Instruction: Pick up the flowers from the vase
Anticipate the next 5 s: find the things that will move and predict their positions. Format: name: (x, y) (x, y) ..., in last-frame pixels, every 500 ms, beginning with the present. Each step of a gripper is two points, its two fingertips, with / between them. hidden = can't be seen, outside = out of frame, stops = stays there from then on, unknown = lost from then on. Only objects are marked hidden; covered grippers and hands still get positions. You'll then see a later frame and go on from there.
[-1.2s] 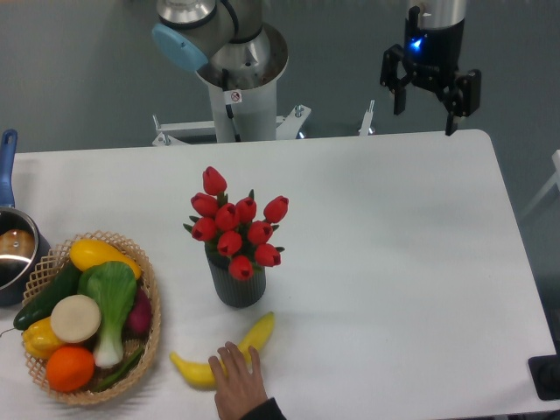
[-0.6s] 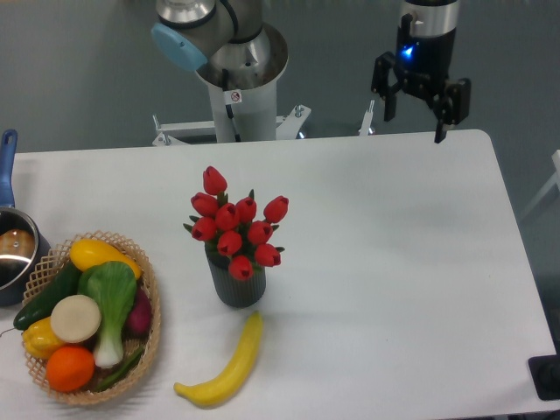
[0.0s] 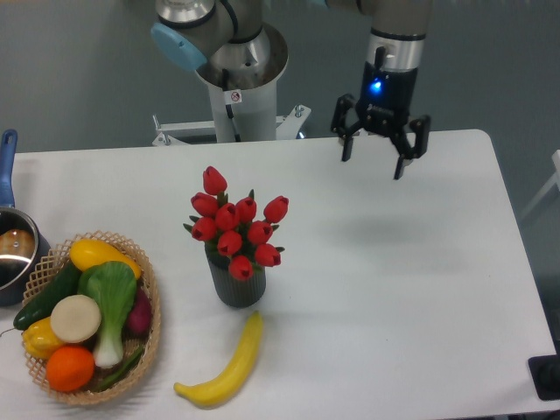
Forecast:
red tulip bouquet: (235, 228) (235, 228) (235, 228) (235, 228) (235, 228) (227, 227) (221, 227) (222, 225) (226, 215) (228, 194) (234, 166)
gripper: (395, 176)/(347, 161) (334, 206)/(290, 182) (287, 225)/(248, 194) (261, 245)/(226, 211) (256, 250)/(220, 214) (247, 251)/(212, 214) (238, 252)/(216, 229) (235, 250)/(218, 232) (238, 241)/(219, 222) (242, 228)/(219, 209) (244, 201)/(218, 183)

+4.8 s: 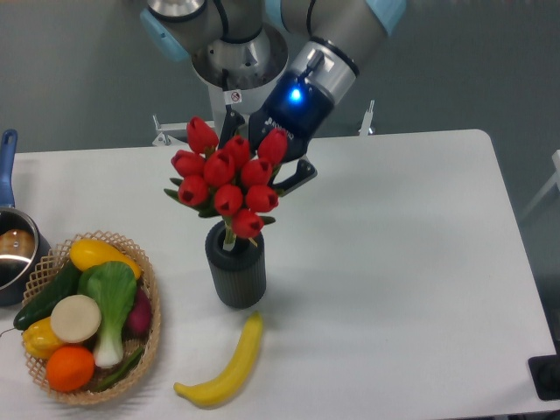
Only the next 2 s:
red tulip bouquet: (229, 179) (242, 138) (307, 111) (444, 115) (505, 136)
gripper: (241, 213)/(217, 195) (256, 174)/(226, 157) (305, 151)/(273, 136) (460, 144)/(425, 139) (507, 163)/(474, 161)

